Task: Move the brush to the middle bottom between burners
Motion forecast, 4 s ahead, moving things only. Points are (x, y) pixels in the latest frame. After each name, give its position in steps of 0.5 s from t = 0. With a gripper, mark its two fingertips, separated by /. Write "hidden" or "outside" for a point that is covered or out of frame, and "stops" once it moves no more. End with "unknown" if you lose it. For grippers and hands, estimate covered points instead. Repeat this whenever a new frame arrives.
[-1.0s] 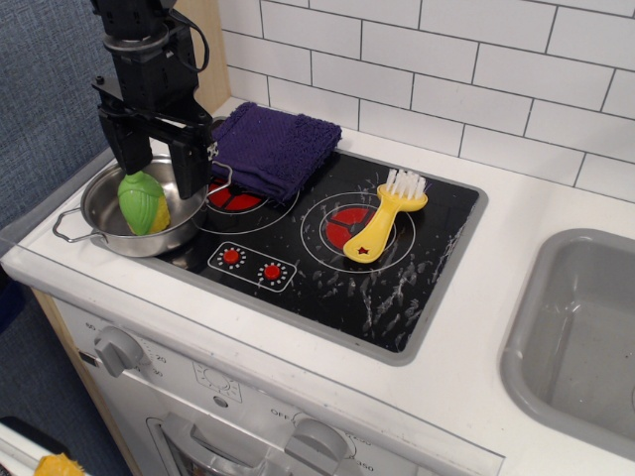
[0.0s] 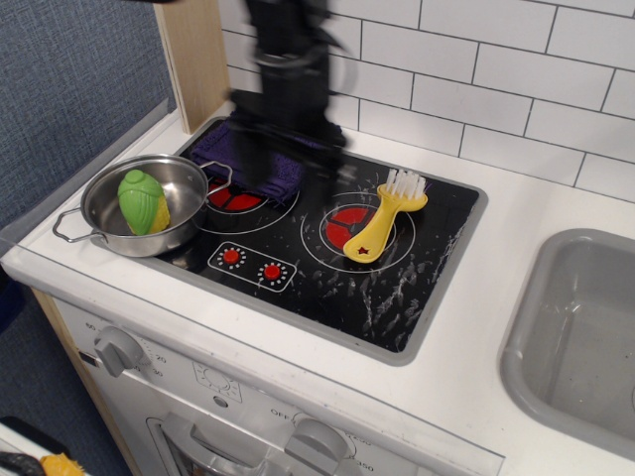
yellow brush with white bristles: (385, 216) (385, 216) (385, 216) (349, 223) (314, 230) (278, 238) (236, 247) (235, 250) (232, 258)
black robot gripper: (254, 181)/(316, 205) (302, 201)/(363, 223) (350, 220)/(410, 241) (320, 229)/(369, 248) (289, 237)/(329, 256) (258, 245)/(288, 263) (214, 255)/(241, 274) (203, 264)/(239, 289) (186, 280)/(238, 315)

